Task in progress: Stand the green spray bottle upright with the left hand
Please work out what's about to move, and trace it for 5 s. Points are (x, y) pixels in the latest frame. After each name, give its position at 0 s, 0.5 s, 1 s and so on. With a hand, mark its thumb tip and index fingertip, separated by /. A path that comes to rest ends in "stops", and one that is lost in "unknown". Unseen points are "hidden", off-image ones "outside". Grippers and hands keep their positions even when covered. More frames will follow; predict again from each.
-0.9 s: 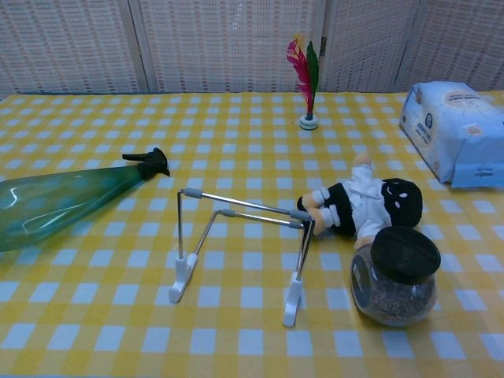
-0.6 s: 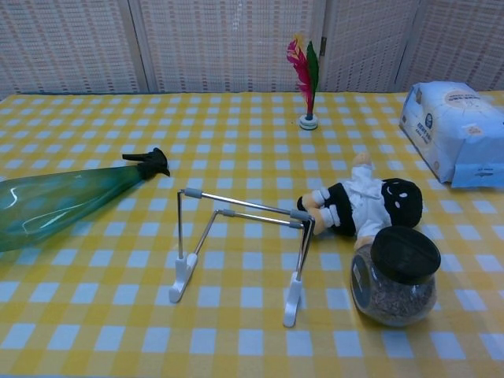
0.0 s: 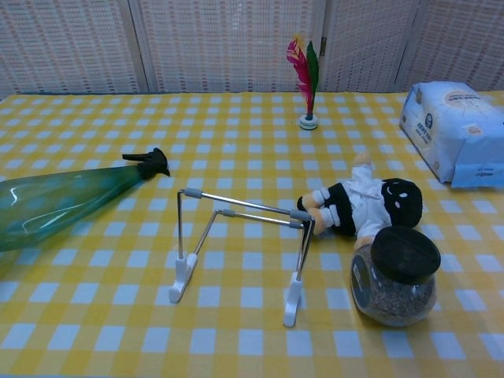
green spray bottle: (63, 201) (63, 201) (64, 198) (75, 184) (80, 181) (80, 181) (80, 181) (80, 181) (80, 181) (83, 179) (85, 171)
left robot hand: outside (0, 248)/(24, 153) (19, 240)/(38, 148) (20, 217)/(33, 133) (32, 202)/(46, 114) (68, 181)/(82, 112) (112, 173)/(122, 125) (136, 186)/(142, 149) (156, 179)/(151, 160) (160, 185)/(154, 164) (153, 187)/(152, 164)

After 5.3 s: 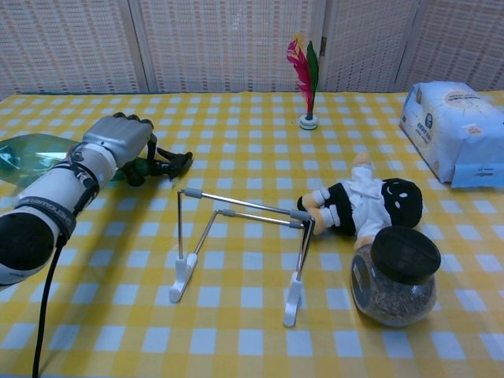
green spray bottle: (85, 162) (91, 146) (117, 106) (98, 103) (108, 110) (98, 110) (84, 108) (85, 108) (83, 107) stops
left robot hand: (142, 183)/(150, 161) (145, 159)/(150, 142) (127, 83)/(130, 37) (94, 47)/(93, 23) (77, 52)/(79, 39) (74, 52)/(81, 45) (75, 53)/(84, 47) (85, 61)/(84, 46) (88, 56)/(77, 37) (77, 57)/(58, 20) (45, 60)/(28, 16)

